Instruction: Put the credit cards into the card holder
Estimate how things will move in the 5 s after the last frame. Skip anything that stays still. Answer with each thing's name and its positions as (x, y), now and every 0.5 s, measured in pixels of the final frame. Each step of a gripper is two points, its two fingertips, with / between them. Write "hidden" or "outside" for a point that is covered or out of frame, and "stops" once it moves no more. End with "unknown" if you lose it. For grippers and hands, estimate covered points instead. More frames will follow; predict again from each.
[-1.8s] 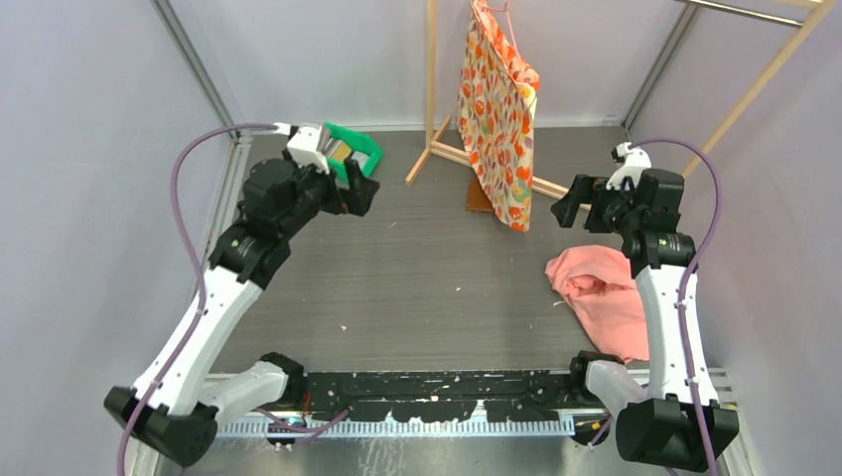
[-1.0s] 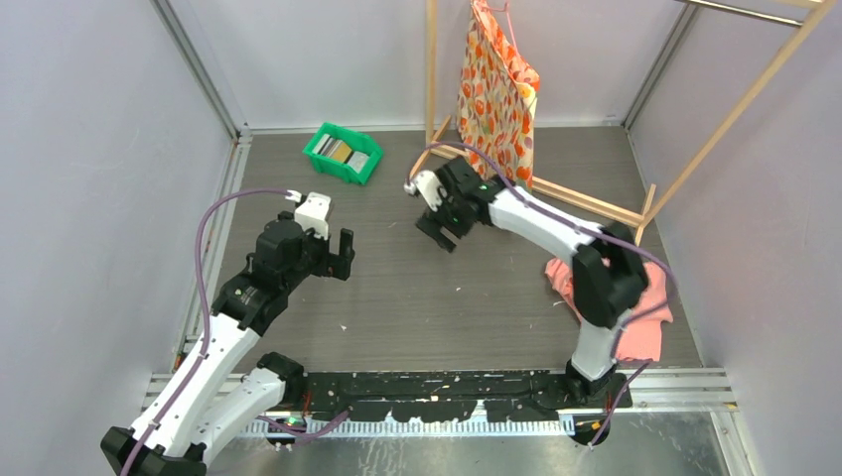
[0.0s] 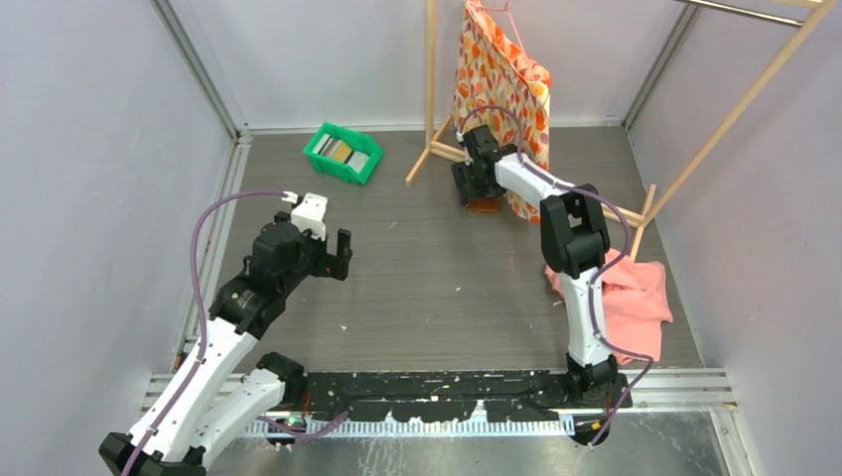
brown leather card holder: (483, 195) (484, 196) (486, 197) (487, 196) (487, 196) (478, 212) (463, 258) (449, 312) stops
orange floral cloth on a hanger: (503, 112) (500, 113) (499, 114) (509, 105) (517, 93) (524, 95) (510, 102) (488, 108) (497, 110) stops
robot's left gripper: (311, 239)/(351, 251) (311, 239)/(351, 251) (311, 239)/(351, 251) (311, 239)/(351, 251) (311, 239)/(351, 251) (311, 239)/(351, 251) (342, 251)/(374, 258) (386, 306)/(407, 303) (407, 309)/(419, 304) (416, 311)/(425, 307) (424, 310)/(430, 307)
robot's right gripper: (465, 204)/(487, 198) (467, 205)/(482, 199) (473, 207)/(473, 207) (482, 206)/(502, 199) (488, 192)/(509, 189) (491, 205)/(493, 205) (473, 270)/(473, 270) (471, 296)/(480, 278) (464, 317)/(454, 297) (458, 313)/(449, 296) (455, 313)/(448, 301)

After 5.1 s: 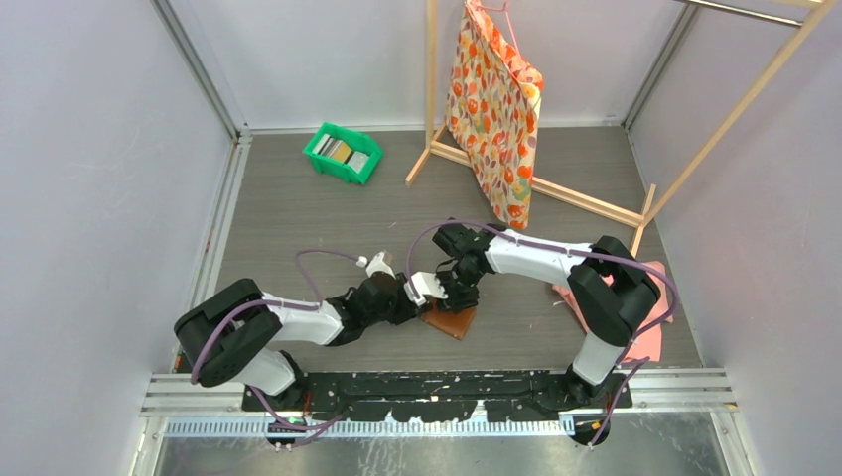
brown leather card holder: (450, 316) (449, 320) (449, 320) (449, 320) (450, 321) (454, 319) (460, 313) (463, 304) (453, 302) (449, 299) (457, 301)
robot's left gripper: (425, 308)/(431, 305) (425, 303)/(431, 300) (418, 290)/(428, 287) (421, 297)/(427, 296) (434, 309)/(438, 307) (443, 303)/(446, 301) (442, 299)/(444, 297) (416, 295)/(437, 289) (413, 309)/(434, 302) (398, 293)/(415, 290) (416, 298)/(429, 295)
robot's right gripper: (454, 313)/(448, 301) (454, 312)/(451, 305) (457, 316)/(451, 301) (452, 321)/(445, 305) (453, 319)/(446, 305) (455, 315)/(454, 313) (469, 295)/(469, 295) (468, 287)/(468, 286) (453, 278)/(453, 278) (451, 275)/(451, 274) (466, 277)/(466, 277)

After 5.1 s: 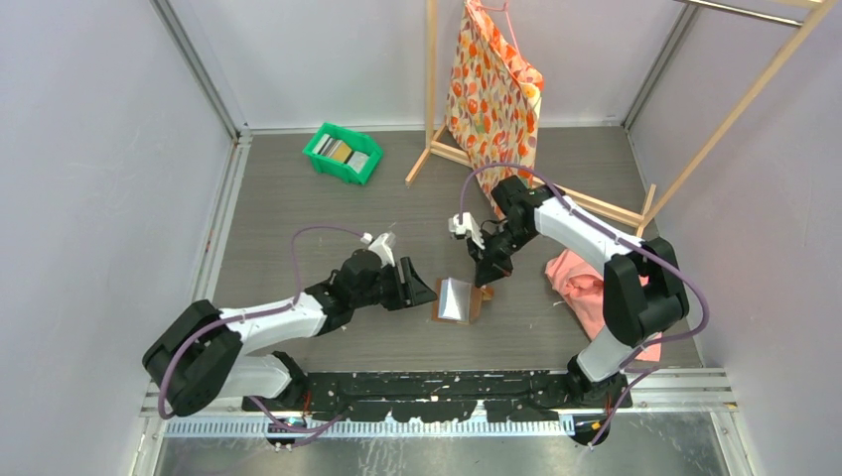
brown leather card holder: (459, 301) (481, 302) (481, 303) (480, 304) (478, 304) (473, 304) (476, 303) (479, 301) (472, 300) stops
robot's left gripper: (422, 298)/(436, 296) (444, 296)/(456, 295) (451, 297)/(463, 295) (447, 284)/(460, 283) (469, 294)/(475, 294) (474, 306)/(482, 306) (480, 305)/(490, 306) (465, 308)/(476, 309) (436, 299)/(449, 301) (420, 280)/(441, 287) (422, 285)/(442, 291)
robot's right gripper: (476, 284)/(476, 284) (502, 298)/(503, 296) (494, 294)/(496, 286) (497, 292)/(498, 283) (503, 287)/(505, 276) (496, 283)/(498, 271) (488, 285)/(489, 283) (499, 295)/(499, 294) (489, 300)/(490, 299) (481, 293)/(482, 290) (478, 310)/(477, 304)

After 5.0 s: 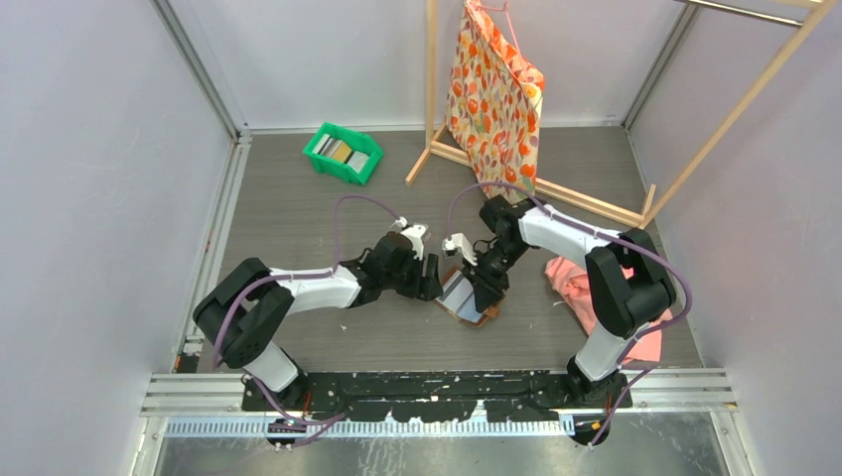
robot's left gripper: (422, 285)/(442, 291) (438, 294)/(448, 294) (442, 321)/(450, 321) (430, 302)/(443, 306) (464, 297)/(467, 299) (459, 298)/(460, 298) (459, 297)/(460, 297) (458, 297)/(460, 298) (452, 295)/(456, 296) (432, 276)/(444, 283) (370, 182)/(405, 197)
robot's right gripper: (477, 310)/(477, 305) (487, 307)/(488, 302) (482, 300)/(484, 292) (484, 296)/(486, 291) (487, 299)/(488, 297) (481, 298)/(483, 297) (472, 306)/(475, 305) (466, 303)/(468, 301) (474, 295)/(476, 293) (482, 276)/(485, 269) (493, 255)/(507, 227)

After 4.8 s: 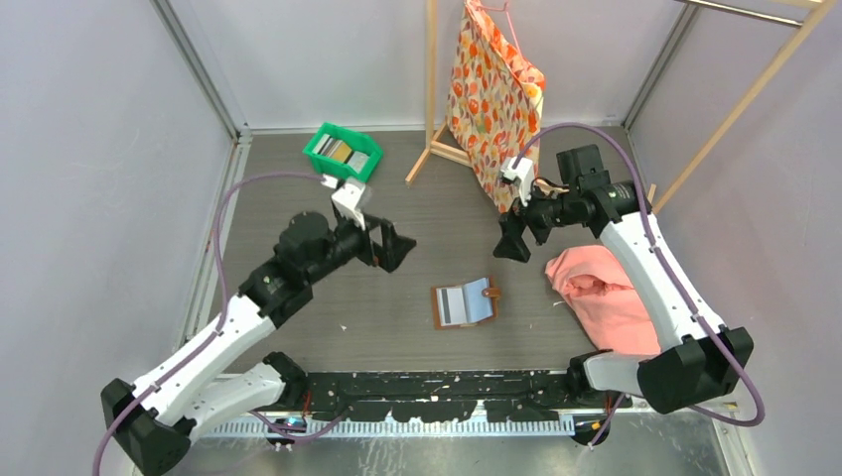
green plastic bin: (343, 153) (343, 153) (344, 154) (346, 159) (348, 202) (365, 255) (374, 273) stops
gold credit card with black stripe: (341, 151) (341, 151) (341, 152) (343, 156) (346, 200) (365, 253) (374, 268) (375, 270) (375, 271) hidden hidden
robot's left gripper: (383, 222)/(415, 240) (354, 161)/(379, 162) (324, 169)/(345, 153) (335, 176)/(342, 171) (327, 216)/(332, 213) (342, 267)/(347, 265) (340, 285)/(363, 278) (358, 231)/(386, 251) (369, 250)/(381, 275) (369, 259)/(376, 276) (371, 260)/(374, 268)
robot's right gripper: (494, 252)/(509, 223) (491, 260)/(506, 234) (489, 264)/(503, 240) (489, 264)/(504, 240) (488, 267)/(502, 243) (485, 271)/(497, 247) (486, 273)/(497, 248) (483, 275)/(487, 248) (482, 280)/(488, 256) stops

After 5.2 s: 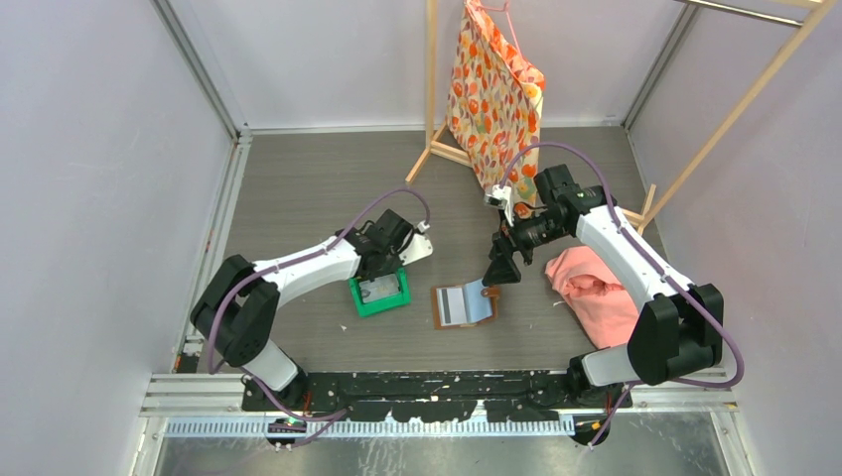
green plastic bin: (376, 274) (372, 255) stops
gold credit card with black stripe: hidden hidden (372, 250) (365, 240) (356, 242) (358, 244) (356, 237) (357, 229) (358, 233) (360, 237) (365, 239)
robot's left gripper: (371, 260)/(374, 267) (372, 261)/(372, 262) (367, 254)/(368, 255) (358, 237)/(359, 238) (353, 242)/(354, 242) (355, 244)/(355, 244) (349, 234)/(349, 233) (350, 231)/(350, 231) (349, 234)/(349, 233) (352, 240)/(352, 239) (359, 240)/(359, 240)
robot's right gripper: (484, 281)/(489, 257) (485, 281)/(490, 257) (485, 281)/(490, 257) (485, 281)/(489, 257) (475, 278)/(480, 258) (394, 244)/(407, 238) (374, 227)/(388, 230) (359, 223)/(369, 229) (354, 223)/(359, 230) (357, 230)/(361, 236) (359, 233)/(363, 239)

